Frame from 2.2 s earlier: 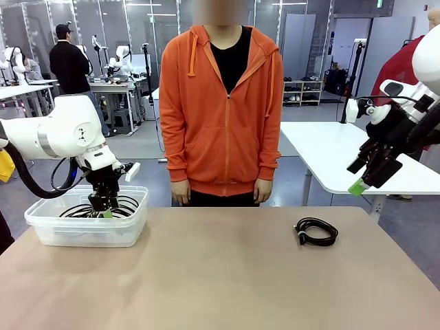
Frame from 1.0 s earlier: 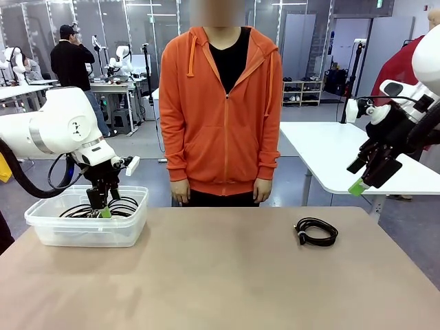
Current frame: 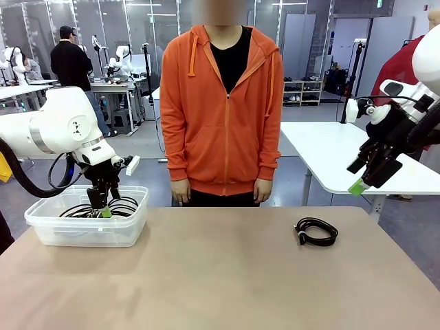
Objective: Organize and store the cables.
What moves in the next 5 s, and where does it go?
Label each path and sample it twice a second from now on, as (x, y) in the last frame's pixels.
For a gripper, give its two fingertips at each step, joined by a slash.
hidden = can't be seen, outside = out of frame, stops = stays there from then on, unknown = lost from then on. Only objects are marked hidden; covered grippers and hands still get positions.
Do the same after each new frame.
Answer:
coiled black cable: (316, 232) (316, 232) (316, 232) (316, 232) (316, 232) (316, 232) (316, 232) (316, 232) (316, 232) (318, 226) (320, 217)
robot's left gripper: (108, 217)/(118, 200) (98, 197)/(111, 180) (77, 208)/(88, 193) (67, 217)/(63, 200) (51, 221)/(41, 198) (55, 222)/(47, 200) stops
robot's right gripper: (351, 173)/(353, 192) (352, 171)/(348, 187) (339, 182)/(324, 193) (327, 194)/(308, 202) (324, 205)/(301, 211) (321, 222)/(296, 224) (314, 231)/(289, 232) (312, 233)/(288, 233) (308, 236)/(292, 236) (304, 237)/(299, 237) (306, 223)/(302, 224)

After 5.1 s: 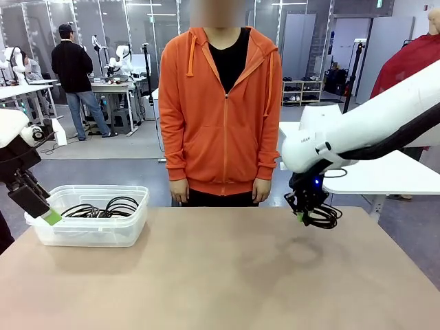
coiled black cable: (320, 215) (294, 213) (270, 222) (249, 239) (238, 248) (235, 252) stops
robot's right gripper: (304, 218)/(300, 219) (280, 213)/(275, 214) (251, 228)/(247, 229) (230, 246)/(225, 247) (227, 253)/(214, 257) (229, 249)/(210, 254) (239, 229)/(212, 237) (256, 207)/(231, 214) (289, 179)/(270, 188) (340, 171)/(329, 184) (356, 179)/(351, 198)

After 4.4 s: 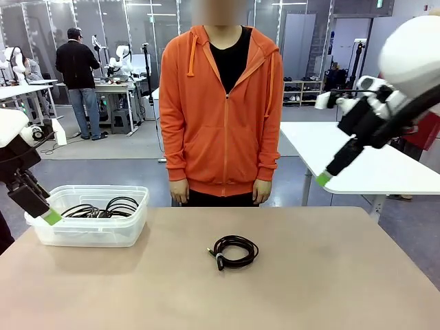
robot's left gripper: (54, 222)/(46, 200) (56, 222)/(47, 200) (109, 230)/(98, 208) (157, 218)/(146, 197) (196, 209)/(185, 189) (222, 215)/(210, 197) (226, 222)/(214, 204) (225, 222)/(213, 205) (229, 223)/(209, 210) (231, 230)/(209, 219) (230, 236)/(206, 226)
robot's right gripper: (331, 170)/(318, 182) (355, 179)/(350, 197) stops

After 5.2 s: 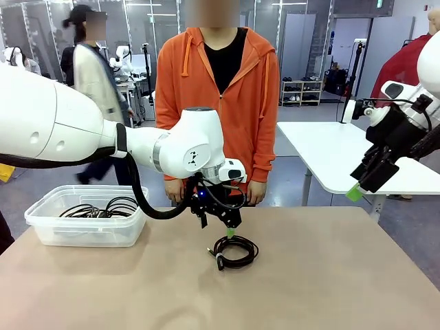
coiled black cable: (235, 252) (235, 252) (235, 252) (235, 252) (235, 252) (235, 252) (235, 252) (235, 253) (236, 254) (210, 225) (185, 203)
robot's left gripper: (230, 237)/(206, 227) (230, 237)/(206, 227) (233, 237)/(206, 230) (231, 246)/(201, 246) (231, 250)/(201, 252) (231, 252)/(202, 255) (221, 258)/(212, 259) (217, 259)/(217, 259) (220, 258)/(215, 258) (215, 222)/(210, 222) (165, 198)/(160, 197)

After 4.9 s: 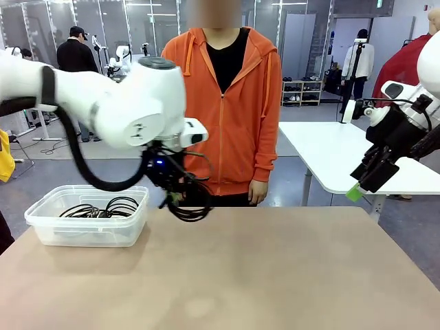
coiled black cable: (189, 201) (168, 207) (147, 211) (121, 206) (98, 183) (105, 191) (112, 200) (117, 207) (117, 210) stops
robot's left gripper: (175, 200)/(171, 198) (138, 208)/(134, 206) (139, 209)/(135, 207) (109, 203)/(106, 201) (89, 181)/(86, 180) (101, 192)/(98, 191) (108, 199)/(104, 198) (113, 207)/(97, 202) (113, 202)/(94, 197) (111, 203)/(88, 197) (112, 203)/(90, 198)

